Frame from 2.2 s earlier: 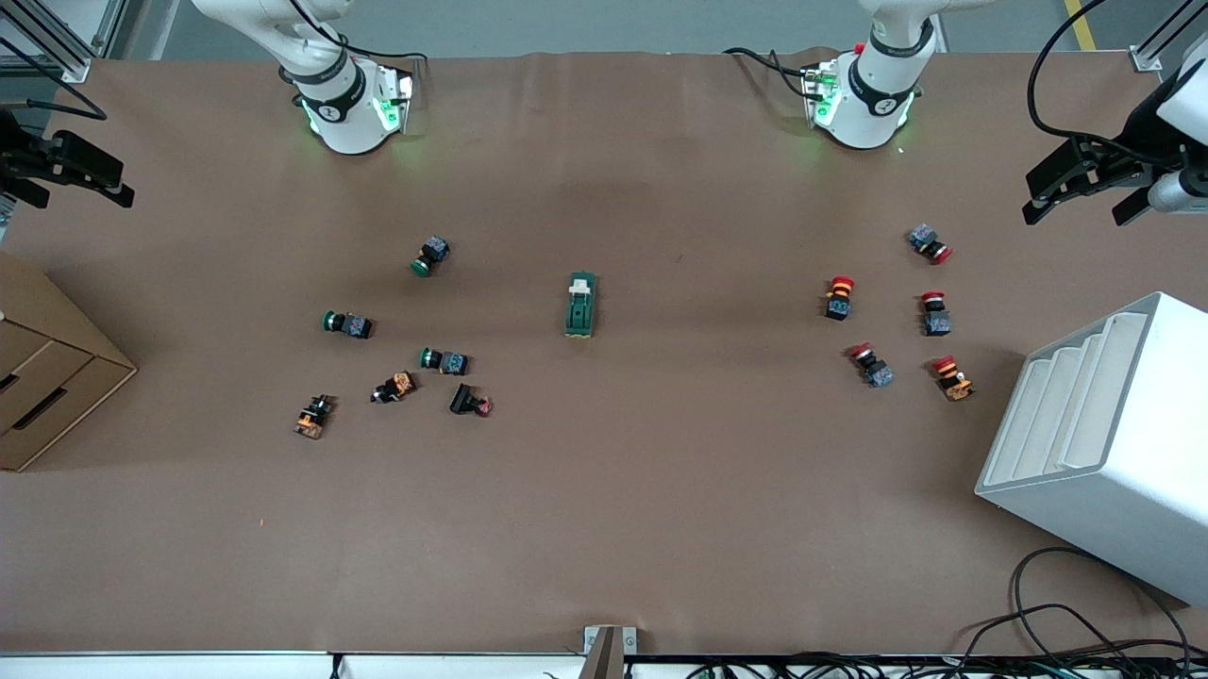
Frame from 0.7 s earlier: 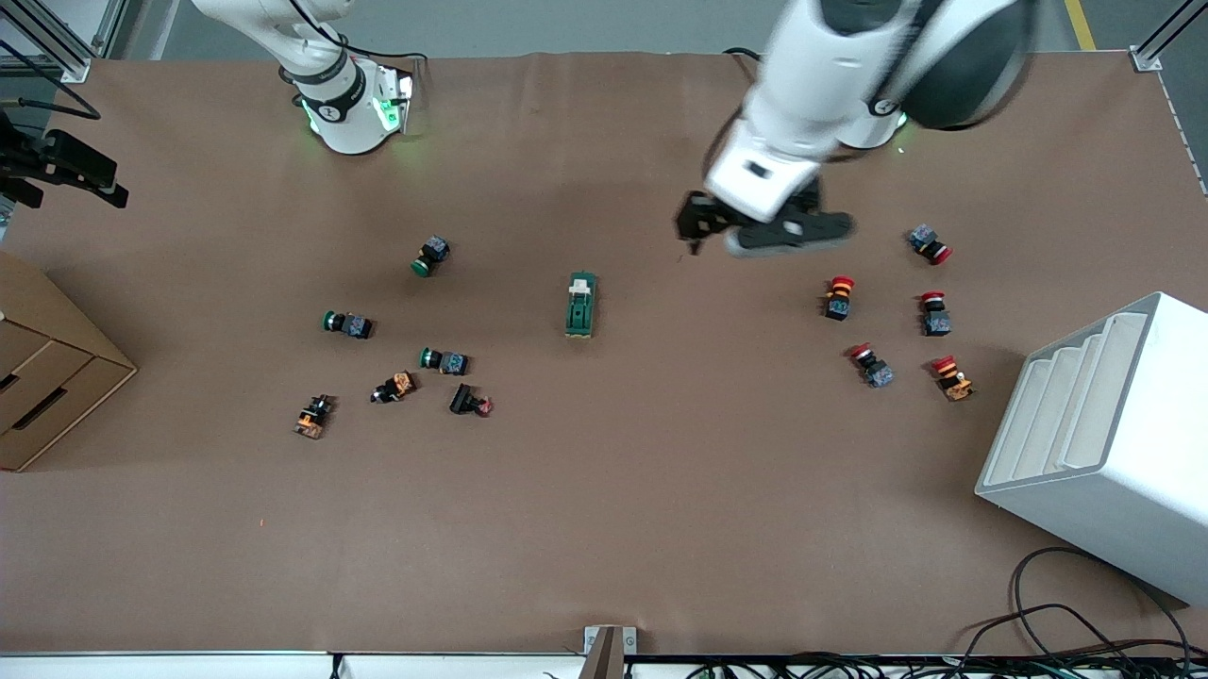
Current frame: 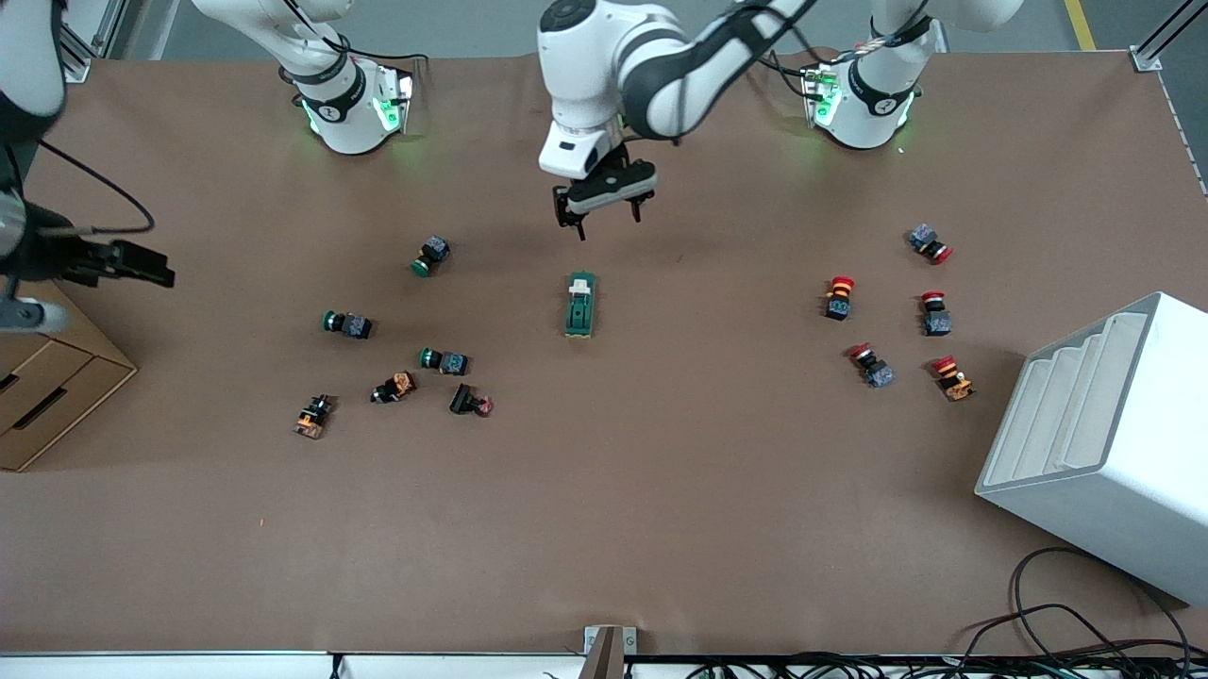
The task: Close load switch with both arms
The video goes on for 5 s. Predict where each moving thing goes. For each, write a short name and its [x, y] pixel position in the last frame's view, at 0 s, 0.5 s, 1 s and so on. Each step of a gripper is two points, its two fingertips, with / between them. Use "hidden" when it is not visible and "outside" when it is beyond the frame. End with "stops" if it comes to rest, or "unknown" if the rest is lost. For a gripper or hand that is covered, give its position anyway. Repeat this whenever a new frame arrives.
robot's left gripper: [583, 237]/[633, 219] [566, 230]/[611, 217] [565, 234]/[608, 228] [574, 254]/[617, 252] [573, 270]/[617, 271] [563, 275]/[608, 276] stops
robot's right gripper: [100, 281]/[170, 281] [171, 293]/[238, 304] [292, 311]/[350, 335] [390, 326]/[440, 356] [472, 319]/[513, 352] [547, 288]/[583, 318] [564, 281]/[597, 309] [574, 281]/[607, 308] [577, 284]/[609, 312] [580, 303]/[611, 333] [575, 318]/[605, 349]

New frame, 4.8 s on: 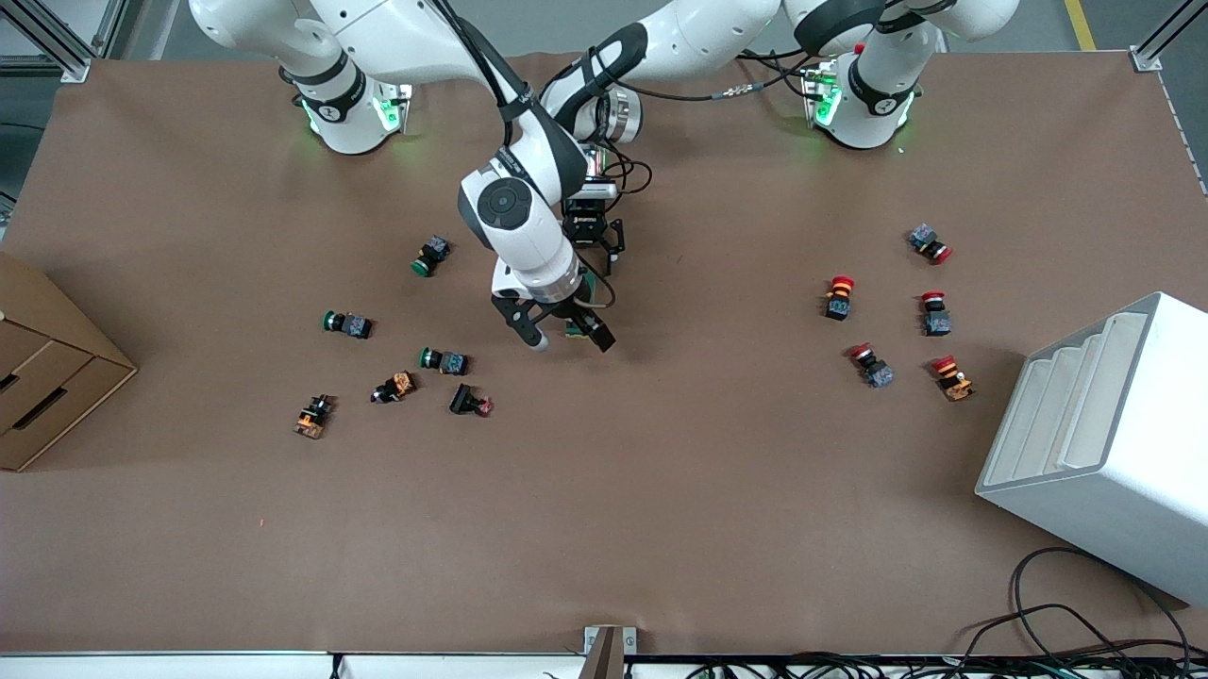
robot's left gripper: [563, 275]/[608, 276] [563, 275]/[608, 276] [563, 276]/[608, 276] [563, 275]/[608, 275] [563, 261]/[607, 256] [550, 286]/[595, 266] [605, 333]/[654, 299] [728, 374]/[783, 337] [871, 362]/[944, 337] [1035, 288]/[1119, 279] [1077, 222]/[1165, 223]
robot's right gripper: [576, 316]/[606, 347] [576, 322]/[606, 353] [577, 331]/[606, 363] [541, 349]/[574, 383] [417, 357]/[463, 382] [304, 348]/[359, 362] [192, 347]/[254, 349] [129, 332]/[200, 330] [91, 312]/[165, 310] [76, 308]/[153, 307] [77, 275]/[154, 272]

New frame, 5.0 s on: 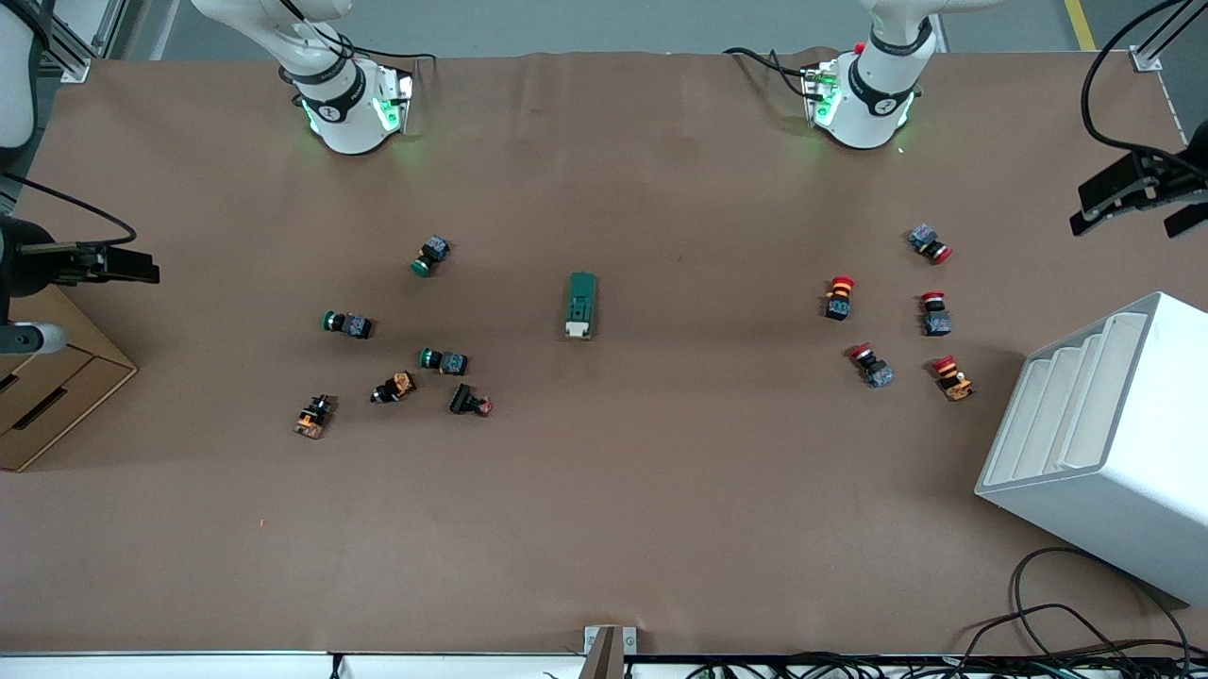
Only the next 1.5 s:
robot's left gripper: [1079, 227]/[1167, 228] [1060, 177]/[1146, 178] [1041, 166]/[1126, 168] [1038, 168]/[1124, 171]
robot's right gripper: [78, 277]/[155, 274] [56, 243]/[135, 239] [57, 214]/[137, 213] [55, 200]/[136, 200]

